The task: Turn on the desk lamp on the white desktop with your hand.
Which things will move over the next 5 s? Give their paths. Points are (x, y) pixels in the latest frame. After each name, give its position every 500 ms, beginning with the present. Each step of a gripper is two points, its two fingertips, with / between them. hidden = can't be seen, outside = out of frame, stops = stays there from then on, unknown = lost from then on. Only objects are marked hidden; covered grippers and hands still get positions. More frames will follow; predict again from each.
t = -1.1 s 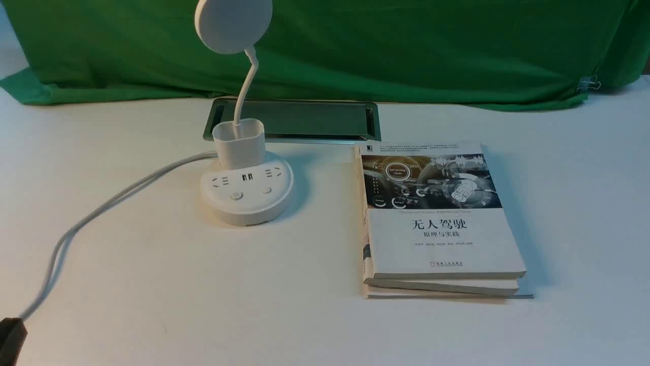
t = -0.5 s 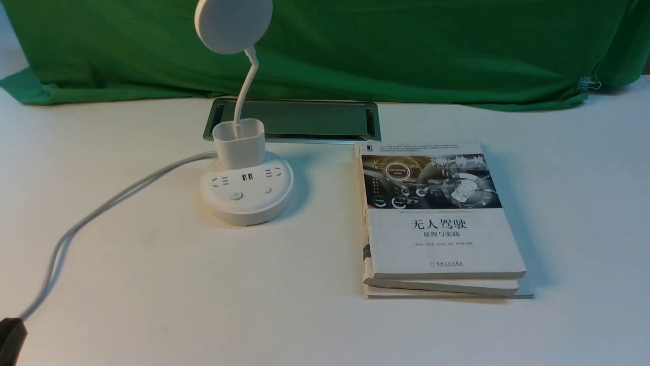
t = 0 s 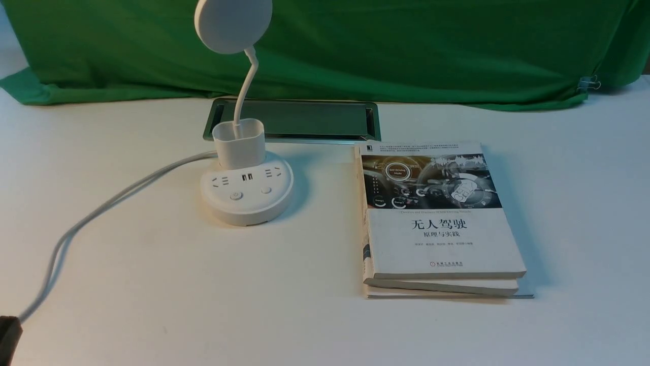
robot's left gripper: (11, 324)/(11, 324) outside outside (78, 192)/(78, 192) (255, 188)/(255, 188) (271, 178)/(271, 178) (270, 180)/(270, 180) (270, 184)/(270, 184) (274, 187)/(275, 187) (271, 219)/(271, 219) (177, 141)/(177, 141)

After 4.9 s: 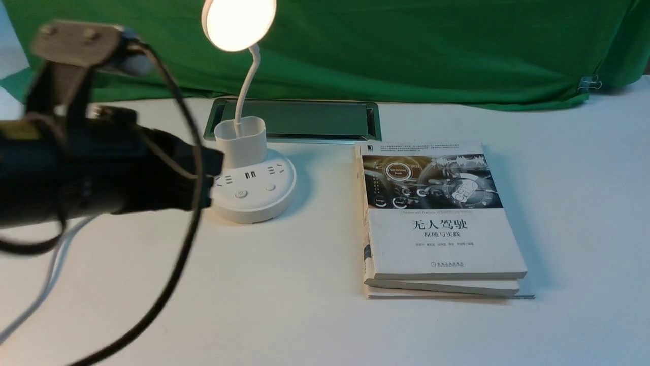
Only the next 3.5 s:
robot's left gripper: (214, 163)/(214, 163) (102, 257)/(102, 257) (38, 226)/(38, 226) outside (18, 325)/(18, 325) stops

